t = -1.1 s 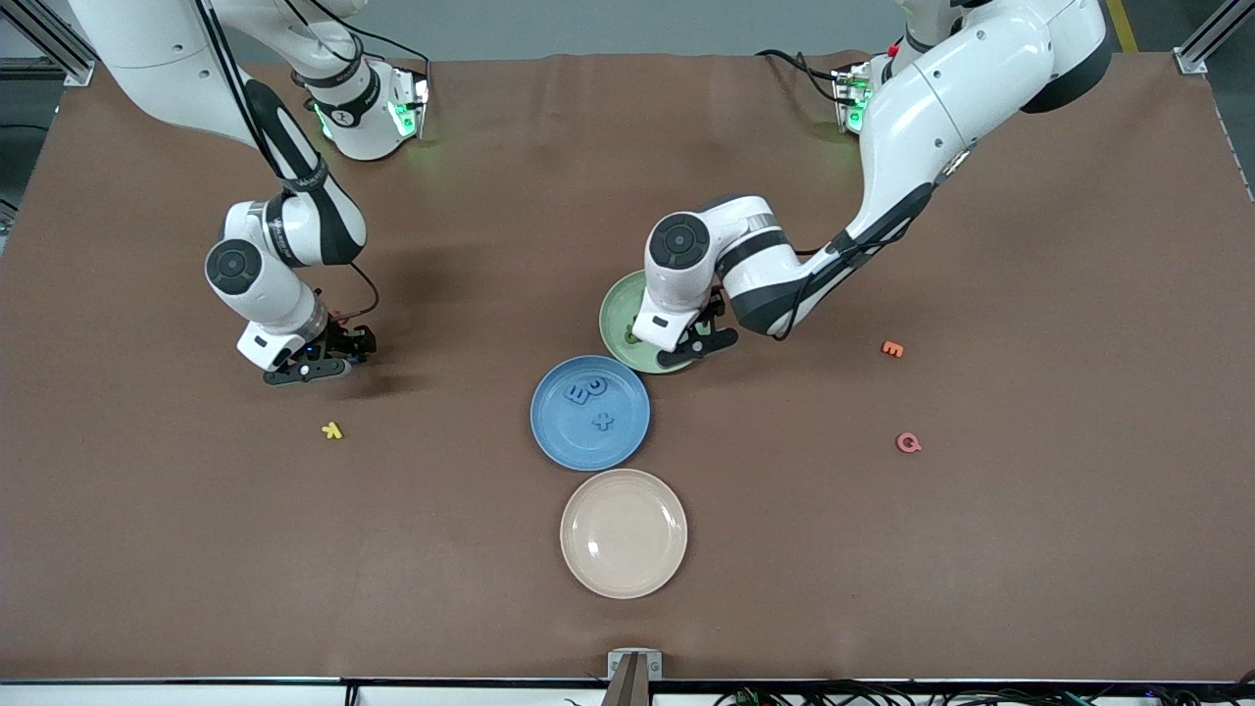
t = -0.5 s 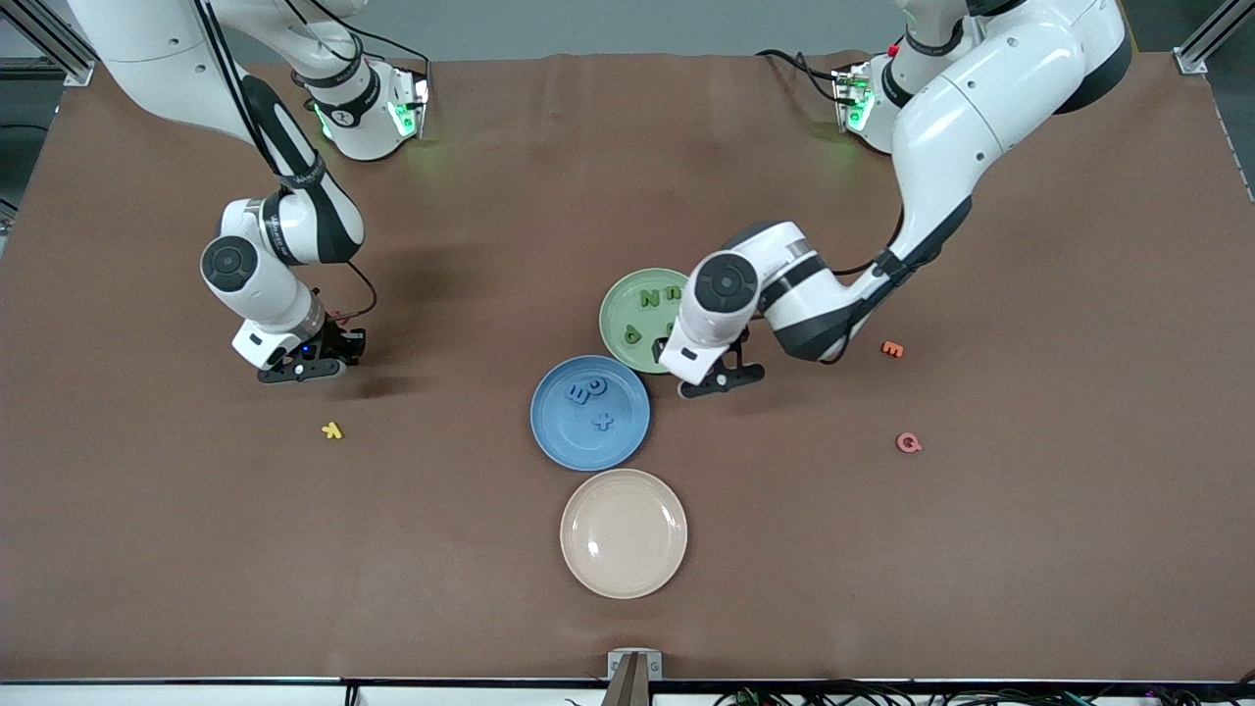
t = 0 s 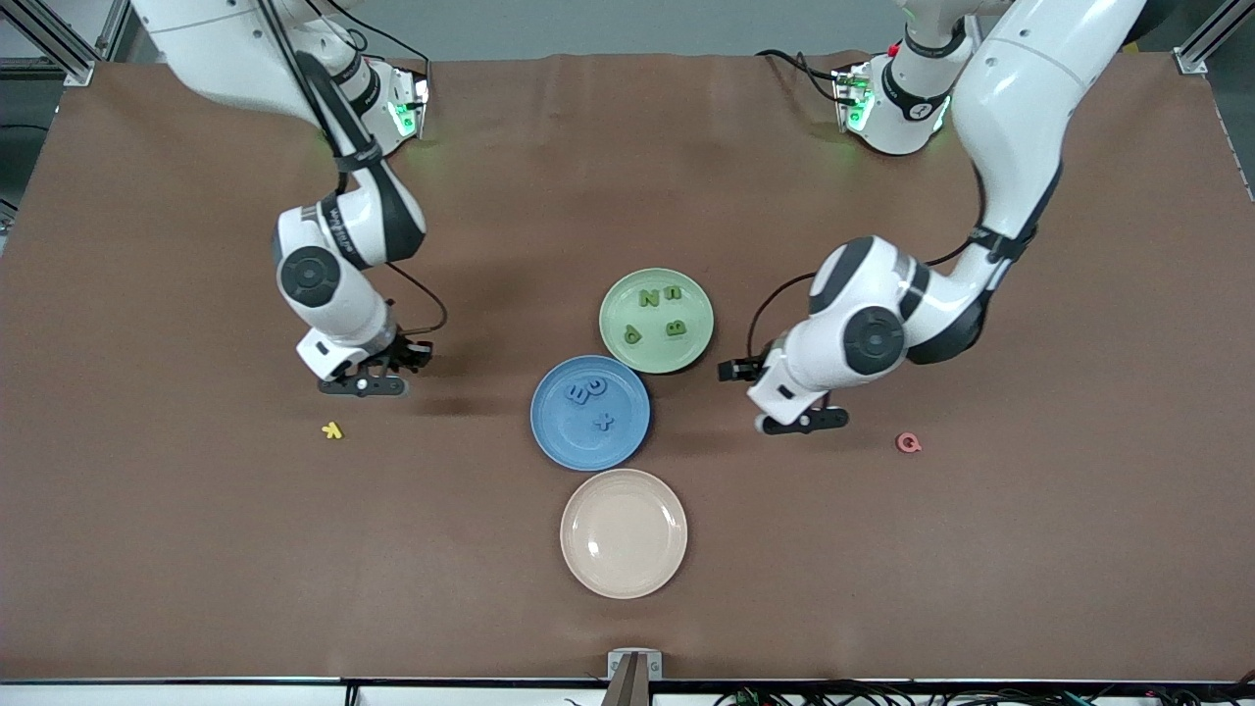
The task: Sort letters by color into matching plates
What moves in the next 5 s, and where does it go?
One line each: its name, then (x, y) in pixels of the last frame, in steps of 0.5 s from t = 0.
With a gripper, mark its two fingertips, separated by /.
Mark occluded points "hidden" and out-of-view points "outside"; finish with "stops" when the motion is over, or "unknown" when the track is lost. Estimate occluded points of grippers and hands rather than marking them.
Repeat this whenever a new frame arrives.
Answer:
robot's left gripper: (730, 375)/(780, 370) (854, 379)/(904, 379) (947, 385)/(1003, 385) (1042, 356)/(1108, 355) (1092, 309)/(1168, 309) (1097, 299)/(1175, 300) (1079, 290)/(1160, 295) (1088, 280)/(1171, 284) stops
robot's right gripper: (397, 367)/(412, 367) (514, 374)/(529, 378) (581, 387)/(596, 392) (607, 384)/(621, 390) (602, 384)/(625, 394) (575, 383)/(623, 402) (482, 389)/(537, 403) (299, 354)/(366, 359) (130, 314)/(203, 318) (85, 317)/(164, 322) (101, 307)/(177, 312)

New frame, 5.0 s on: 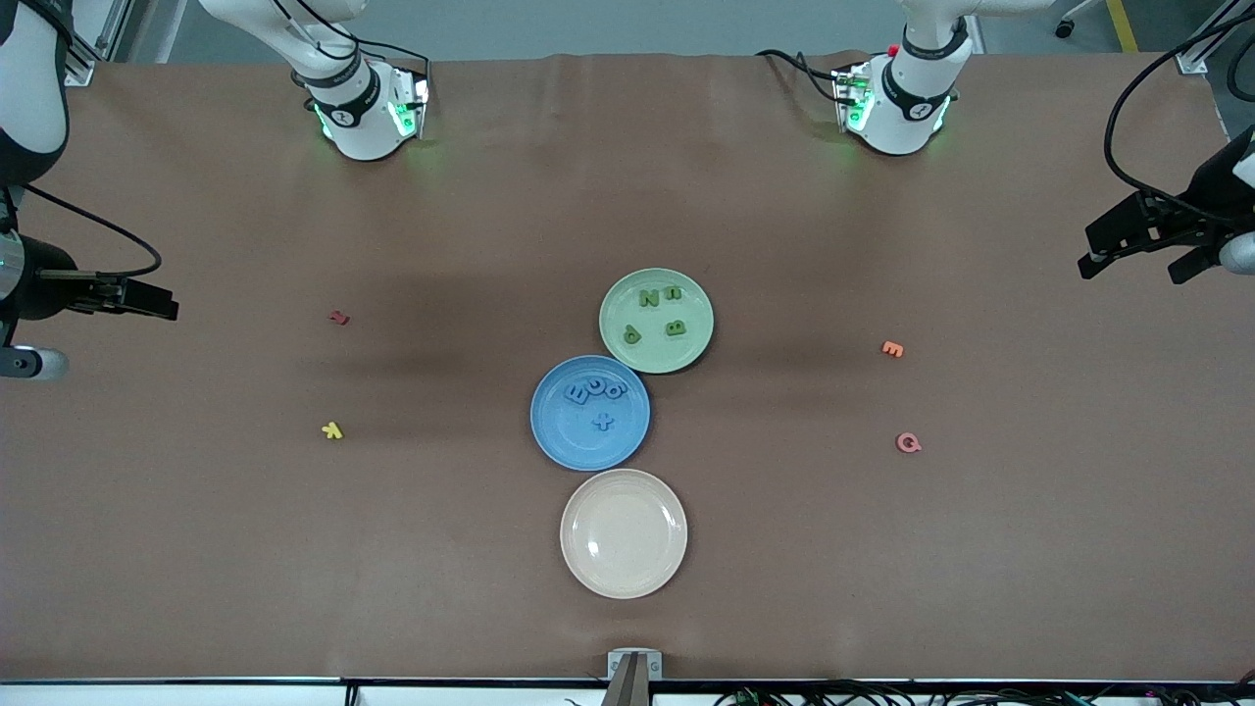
robot's right gripper: (99, 307)/(176, 312) (89, 288)/(166, 294) (62, 246)/(142, 252) (59, 241)/(139, 247) (56, 241)/(133, 247) (51, 234)/(131, 234) stops

